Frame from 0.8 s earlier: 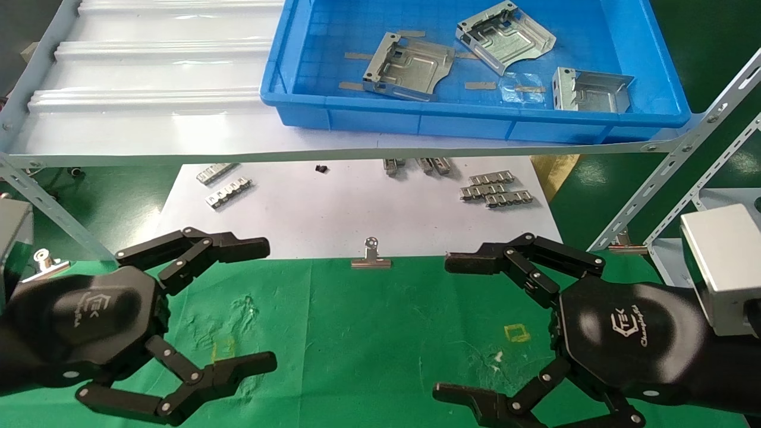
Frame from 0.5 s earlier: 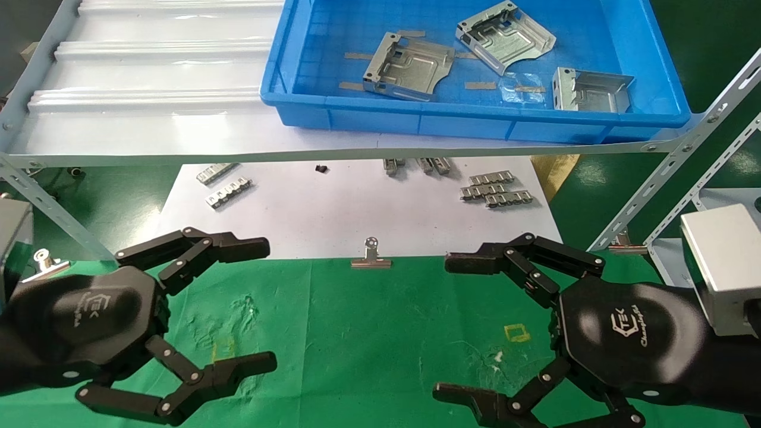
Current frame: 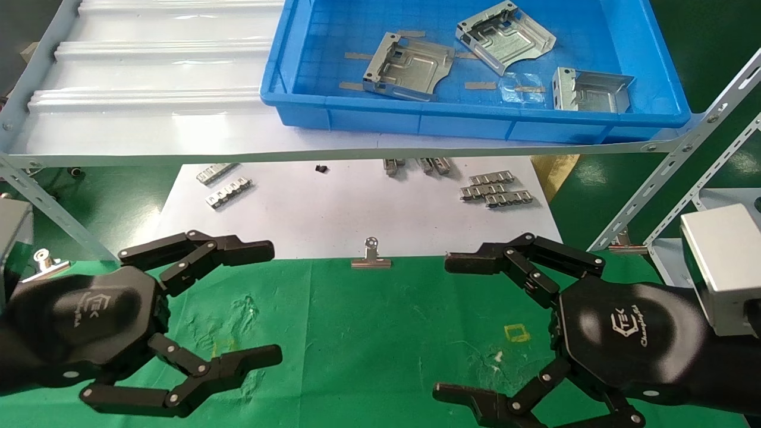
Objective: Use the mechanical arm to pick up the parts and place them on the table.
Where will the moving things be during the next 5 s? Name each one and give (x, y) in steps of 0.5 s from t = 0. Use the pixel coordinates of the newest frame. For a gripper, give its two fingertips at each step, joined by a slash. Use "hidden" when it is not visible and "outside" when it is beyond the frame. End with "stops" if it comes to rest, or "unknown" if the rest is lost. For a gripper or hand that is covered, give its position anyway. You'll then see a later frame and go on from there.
silver sheet-metal bracket: (505, 37) (505, 37) (505, 37) (505, 37) (505, 37) (505, 37) (507, 37) (510, 37) (518, 29) (501, 32) (478, 102)
robot's left gripper: (276, 363)/(278, 259) (288, 344)/(288, 272) (295, 319)/(295, 291) (297, 308)/(297, 302) (297, 307)/(297, 302) (297, 307)/(297, 302) (297, 310)/(296, 300) (294, 326)/(294, 285) (283, 352)/(284, 266) (274, 366)/(277, 258) (273, 368)/(276, 257)
robot's right gripper: (449, 406)/(451, 297) (449, 406)/(451, 297) (448, 389)/(452, 284) (436, 120)/(468, 68) (456, 21)/outside (465, 54)/(504, 30) (466, 56)/(496, 37) (470, 59)/(482, 51) (474, 36)/(477, 34) (448, 26)/(450, 24) (454, 141)/(454, 138)

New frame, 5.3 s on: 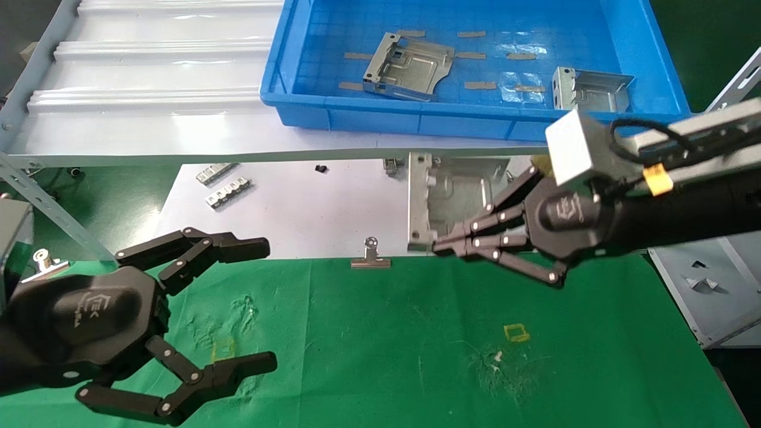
silver sheet-metal bracket: (458, 203) (486, 302) (505, 321) (512, 339) (517, 327) stops
robot's right gripper: (453, 245)/(453, 242) (490, 350)/(489, 347) (518, 375)/(517, 372) (524, 387)/(523, 384) (525, 373)/(524, 370) (527, 367)/(525, 362) (507, 353)/(501, 334) (494, 358)/(484, 316) (445, 383)/(437, 325) (409, 386)/(408, 319) (411, 381)/(415, 302)

